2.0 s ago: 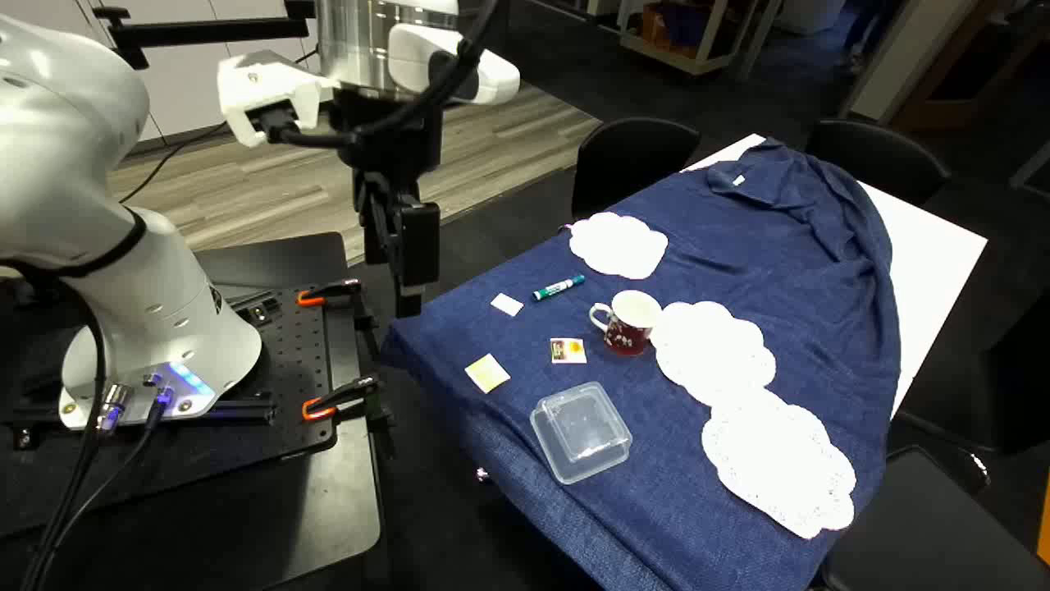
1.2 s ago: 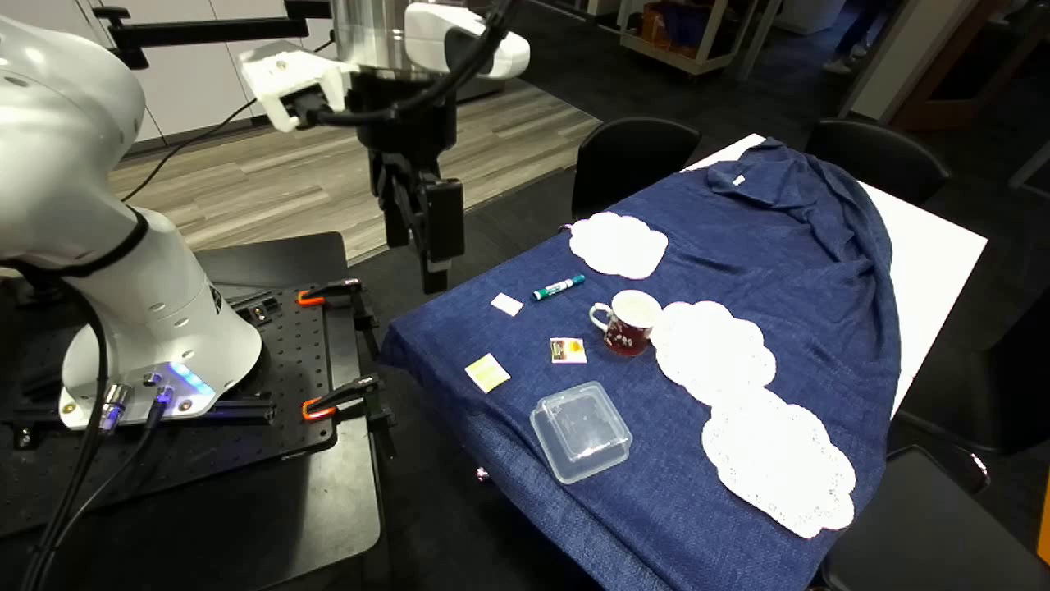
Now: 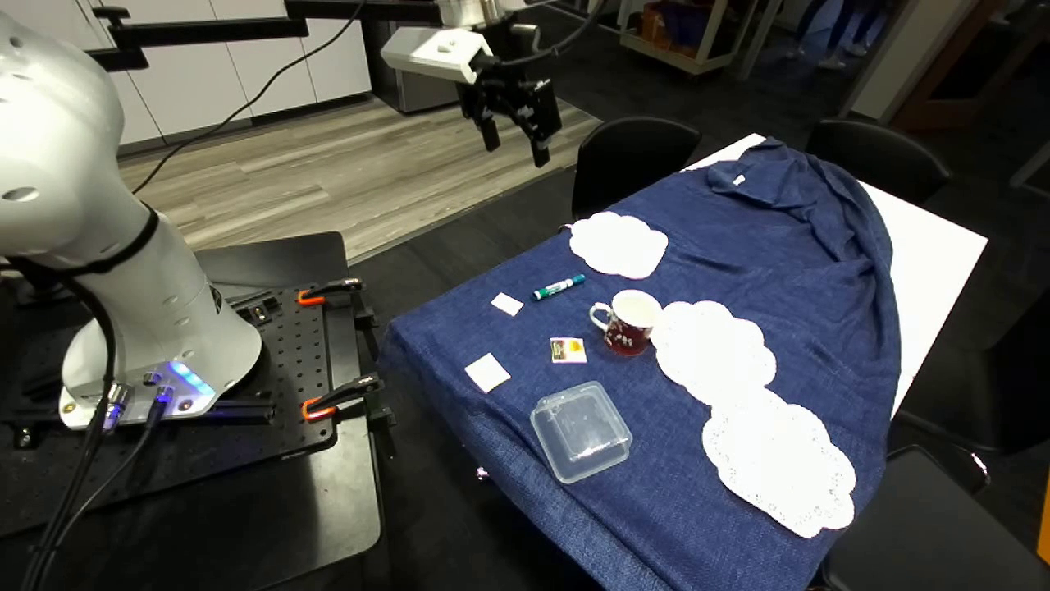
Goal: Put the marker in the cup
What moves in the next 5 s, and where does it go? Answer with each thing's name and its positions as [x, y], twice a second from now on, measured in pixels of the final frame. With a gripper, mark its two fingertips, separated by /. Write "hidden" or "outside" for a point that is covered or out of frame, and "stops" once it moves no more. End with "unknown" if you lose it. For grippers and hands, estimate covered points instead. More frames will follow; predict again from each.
gripper: [544, 162]/[498, 148] [548, 180]/[509, 165] [558, 204]/[521, 187] [562, 223]/[528, 205] [556, 248]/[525, 227] [553, 255]/[523, 234] [550, 262]/[520, 240] [556, 272]/[528, 249] [571, 283]/[544, 260] [574, 286]/[555, 270] [573, 288]/[558, 275]

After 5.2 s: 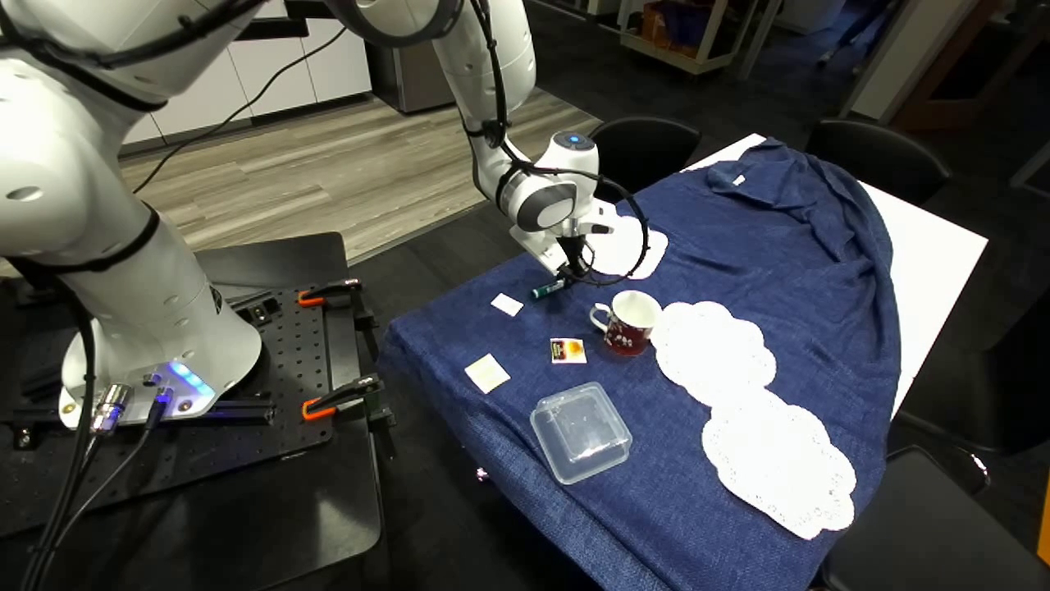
green marker: [558, 286] [566, 280] [571, 269] [576, 259] [592, 257] [602, 259] [602, 260] [610, 263] [621, 253] [632, 239] [643, 228]
gripper: [570, 286]/[561, 278] [576, 281]/[571, 276] [586, 267]/[581, 263] [590, 259]/[584, 253] [608, 256]/[603, 249] [625, 261]/[620, 254] [620, 264]/[615, 256] [628, 268]/[622, 260] [644, 253]/[636, 245] [648, 236]/[639, 230] [660, 224]/[651, 219]

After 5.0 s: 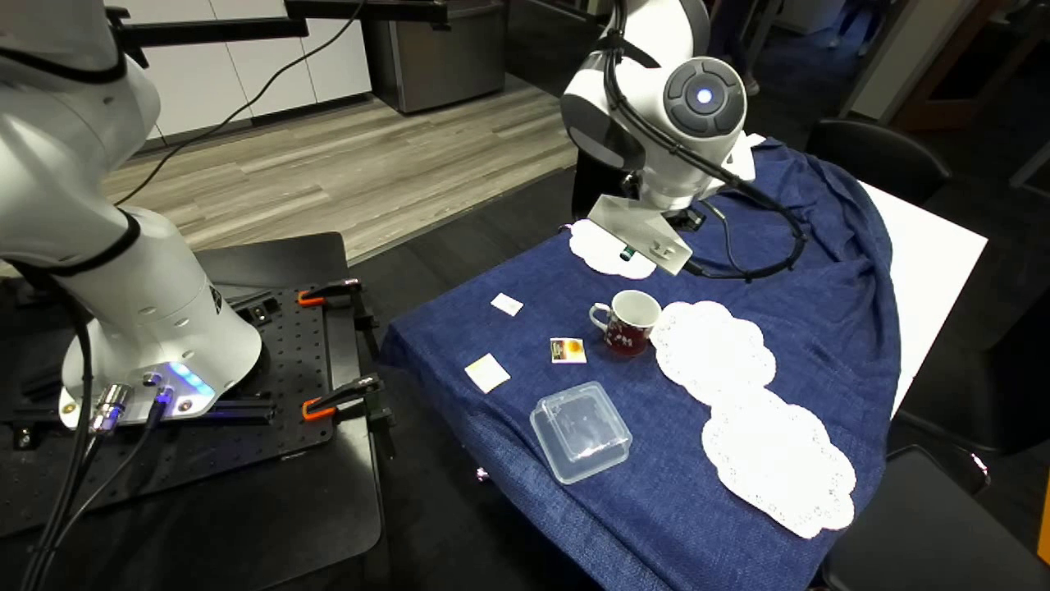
gripper: [660, 224]/[651, 219] [661, 227]/[651, 221] [663, 210]/[653, 205] [665, 215]/[654, 211] [668, 237]/[658, 233] [670, 247]/[660, 242] [674, 234]/[663, 230] [664, 255]/[654, 251] [662, 269]/[653, 265] [660, 275]/[651, 272] [673, 284]/[640, 271]

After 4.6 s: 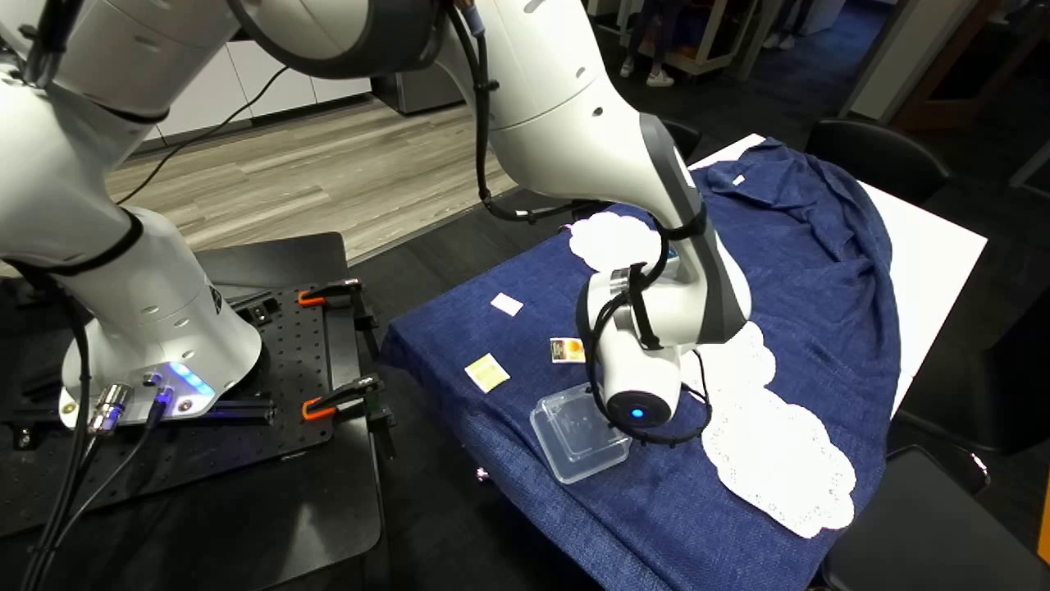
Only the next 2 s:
gripper: [661, 277]/[649, 272] [676, 286]/[637, 270] [674, 288]/[629, 269] [684, 259]/[635, 245] [697, 190]/[642, 181]

